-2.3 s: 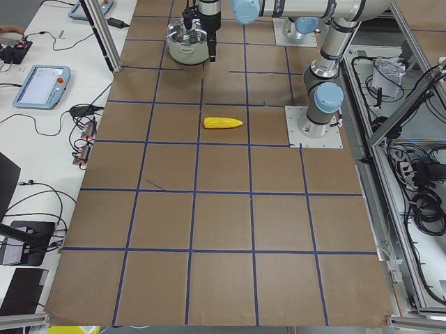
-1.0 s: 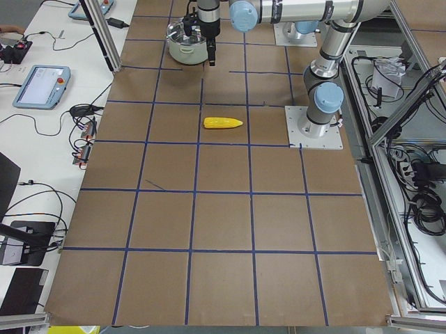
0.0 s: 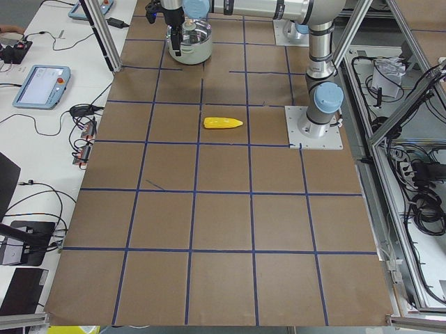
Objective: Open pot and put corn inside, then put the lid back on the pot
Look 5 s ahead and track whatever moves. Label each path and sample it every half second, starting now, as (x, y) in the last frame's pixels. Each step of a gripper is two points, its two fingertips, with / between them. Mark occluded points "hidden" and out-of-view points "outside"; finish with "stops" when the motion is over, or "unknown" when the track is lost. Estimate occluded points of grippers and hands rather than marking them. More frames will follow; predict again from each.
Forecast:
robot's left gripper: (179, 56)/(180, 43) (186, 62)/(187, 49) (184, 66)/(186, 52) (183, 63)/(185, 49) (184, 65)/(184, 51) (185, 62)/(185, 48) (186, 62)/(186, 48) (189, 67)/(188, 54) stops
robot's right gripper: outside outside outside outside outside outside outside (187, 16)/(185, 7) (186, 28)/(183, 19) (188, 31)/(186, 22) (188, 29)/(187, 24)

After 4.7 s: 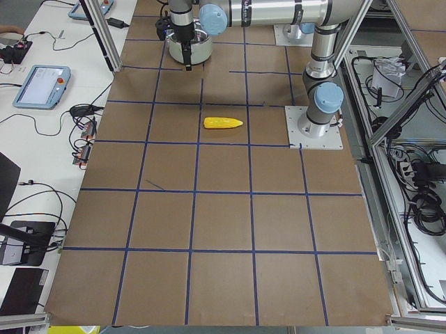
yellow corn cob: (222, 123) (222, 123) (222, 123) (222, 123) (222, 123) (222, 123) (222, 123) (220, 121) (206, 92) (192, 63) (185, 43)
glass pot lid: (189, 31) (189, 30) (189, 29) (196, 24) (208, 15) (220, 6) (226, 1) (226, 1) hidden hidden hidden
robot's left gripper: (189, 70)/(188, 57) (189, 70)/(188, 56) (188, 70)/(187, 56) (188, 83)/(187, 68) (198, 109)/(197, 94) (208, 124)/(207, 110) (214, 129)/(214, 117) (213, 126)/(213, 120) (198, 103)/(197, 99) (182, 66)/(182, 63) (176, 36)/(176, 33)
robot's right gripper: (188, 30)/(186, 22) (188, 29)/(187, 24) (189, 21)/(188, 16) (195, 3)/outside outside outside outside outside outside outside outside

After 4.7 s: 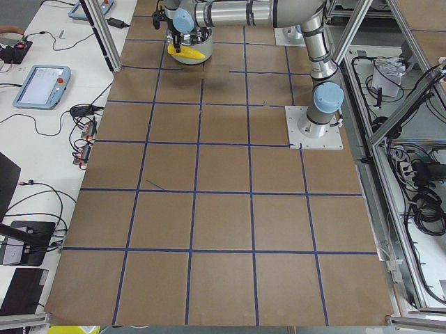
yellow corn cob: (186, 52) (185, 38) (184, 25) (186, 32) (187, 36) (188, 39) stops
robot's left gripper: (178, 53)/(178, 50) (175, 28)/(175, 25) (176, 25)/(177, 22) (178, 33)/(179, 28) (176, 33)/(178, 22) (166, 40)/(168, 28) (178, 52)/(181, 39) (201, 53)/(203, 39) (203, 55)/(204, 41) stops
robot's right gripper: outside outside outside outside outside outside outside outside (212, 1)/outside (197, 9)/(196, 4) (188, 20)/(186, 15)

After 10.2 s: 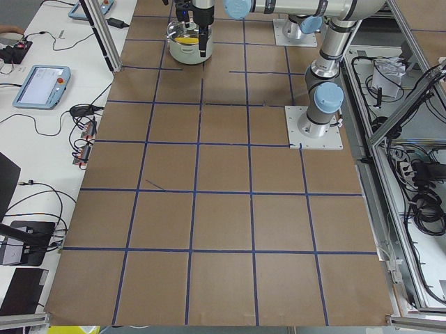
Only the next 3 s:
robot's right gripper: (188, 28)/(185, 19) (187, 26)/(184, 16) (185, 23)/(182, 12) outside outside stops

